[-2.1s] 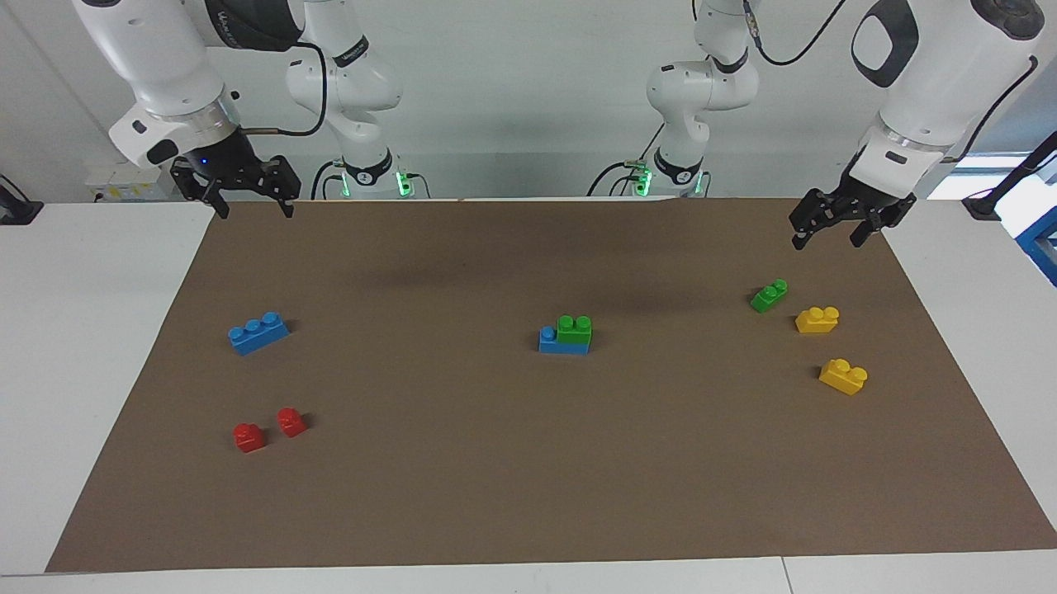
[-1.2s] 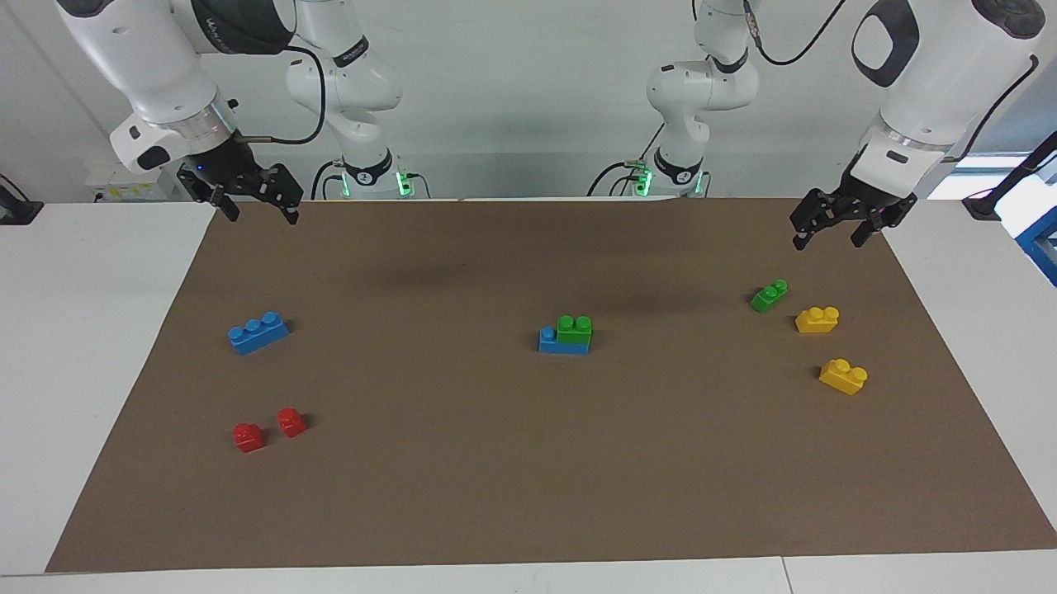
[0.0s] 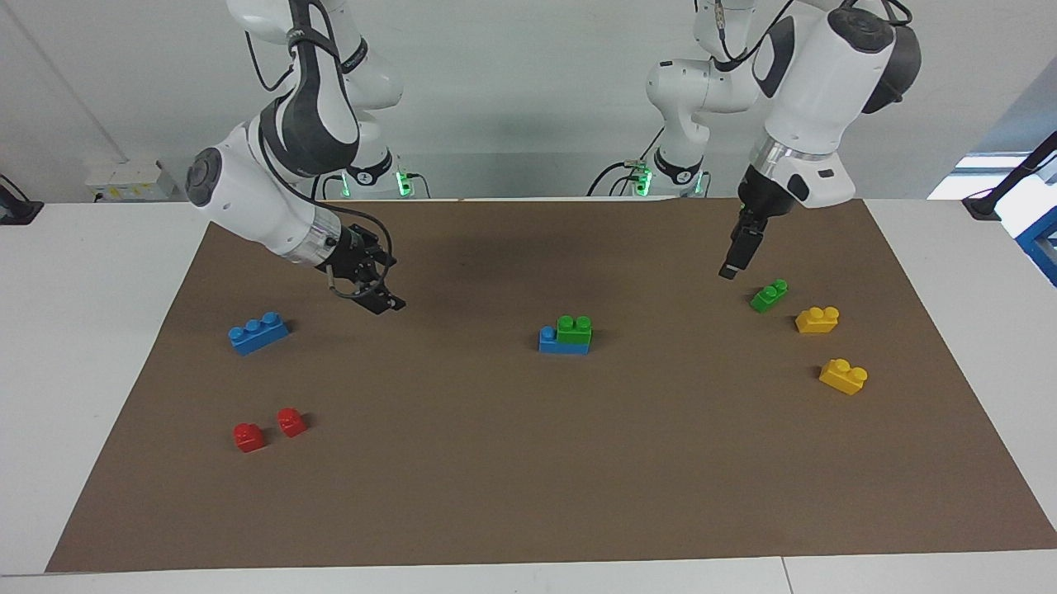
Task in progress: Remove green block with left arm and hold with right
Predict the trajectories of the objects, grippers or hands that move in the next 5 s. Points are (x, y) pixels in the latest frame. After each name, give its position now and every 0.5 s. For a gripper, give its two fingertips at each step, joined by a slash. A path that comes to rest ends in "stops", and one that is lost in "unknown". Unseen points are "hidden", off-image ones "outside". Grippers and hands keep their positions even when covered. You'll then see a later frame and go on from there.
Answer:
robot's left gripper: (729, 274)/(738, 240) (671, 278)/(669, 239) (630, 302)/(627, 263) (619, 326)/(612, 286) (616, 339)/(606, 300) (599, 347)/(590, 309) (584, 342)/(575, 303) stops
robot's right gripper: (392, 266)/(400, 305) (449, 286)/(453, 326) (484, 303)/(486, 343) (516, 310)/(516, 349) (529, 313)/(529, 351) (544, 318)/(544, 355) (548, 322)/(547, 359) (545, 329)/(544, 364) (552, 330)/(551, 360) (556, 339)/(557, 352) (560, 337)/(561, 350)

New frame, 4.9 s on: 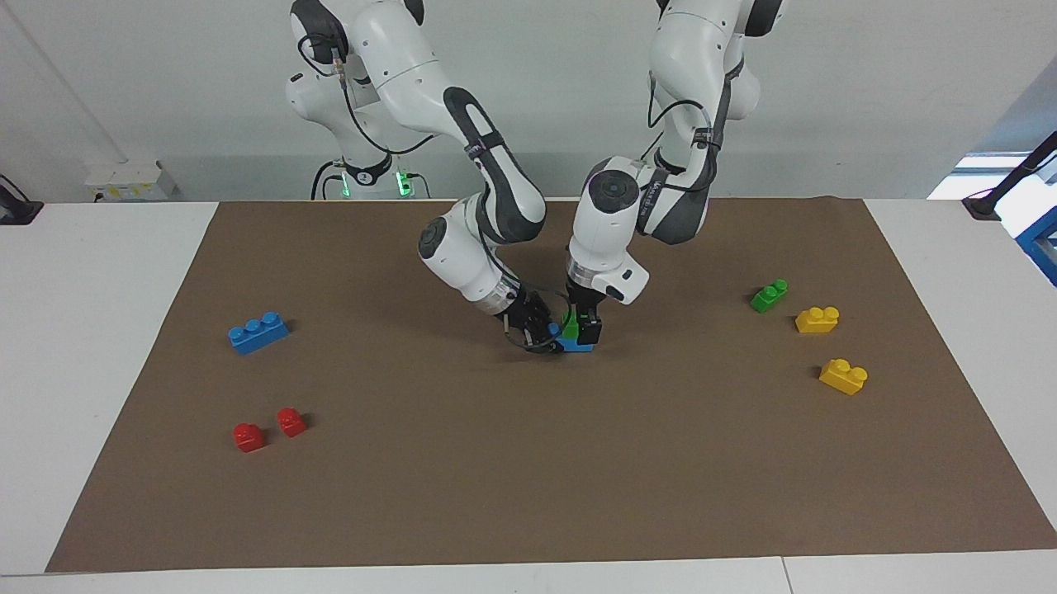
green block: (578, 328) (578, 327) (583, 322) (623, 306) (691, 308) (739, 322) (755, 352) (760, 355) (763, 360) stops
long blue block: (570, 340) (570, 338) (570, 338) (565, 343) (532, 362) (451, 361) (362, 347) (328, 341) (312, 346) stops
robot's left gripper: (583, 343)/(574, 305) (584, 340)/(577, 312) (587, 334)/(583, 320) (628, 315)/(625, 300) (702, 325)/(704, 310) (757, 345)/(761, 331) (760, 368)/(764, 356) (767, 373)/(772, 360) (767, 378)/(772, 364) (764, 385)/(778, 353) (779, 366)/(794, 333)
robot's right gripper: (560, 337)/(561, 350) (560, 337)/(561, 350) (560, 338)/(561, 351) (558, 341)/(559, 354) (521, 362)/(522, 375) (421, 359)/(422, 374) (353, 348)/(354, 362) (308, 341)/(310, 355) (301, 349)/(303, 363) stops

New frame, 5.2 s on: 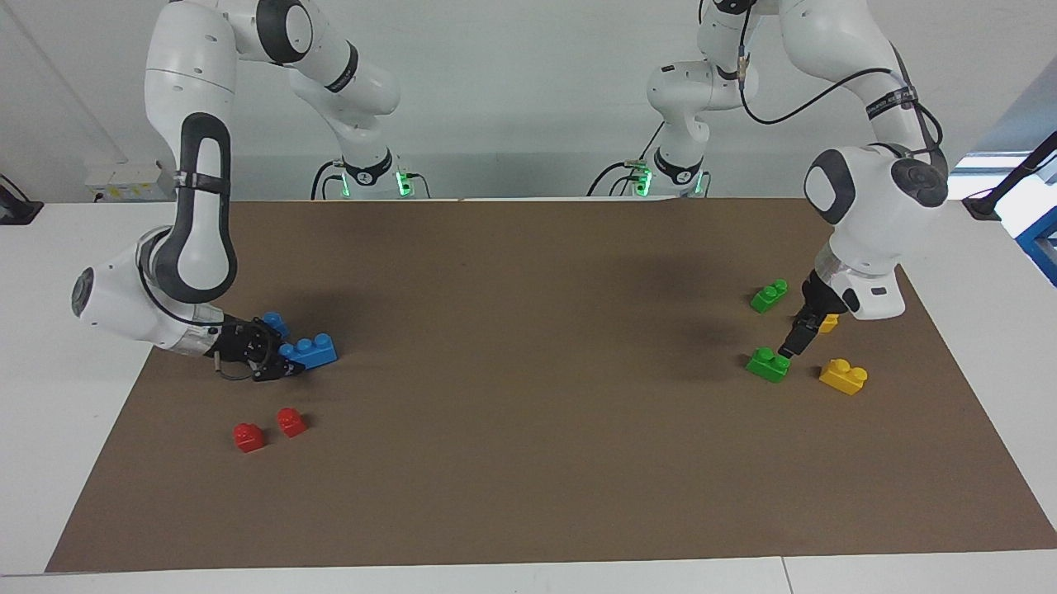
robot's left gripper: (786, 355)/(801, 322) (801, 316)/(830, 292) (806, 256)/(850, 243) (799, 231)/(850, 226) (804, 219)/(858, 216) stops
robot's right gripper: (299, 357)/(302, 369) (300, 351)/(307, 375) (295, 346)/(305, 378) (284, 336)/(296, 367) (272, 310)/(291, 338) (262, 283)/(287, 308) (242, 244)/(282, 257) (216, 241)/(268, 247) (210, 239)/(265, 244) (202, 239)/(259, 245) (200, 239)/(258, 245)

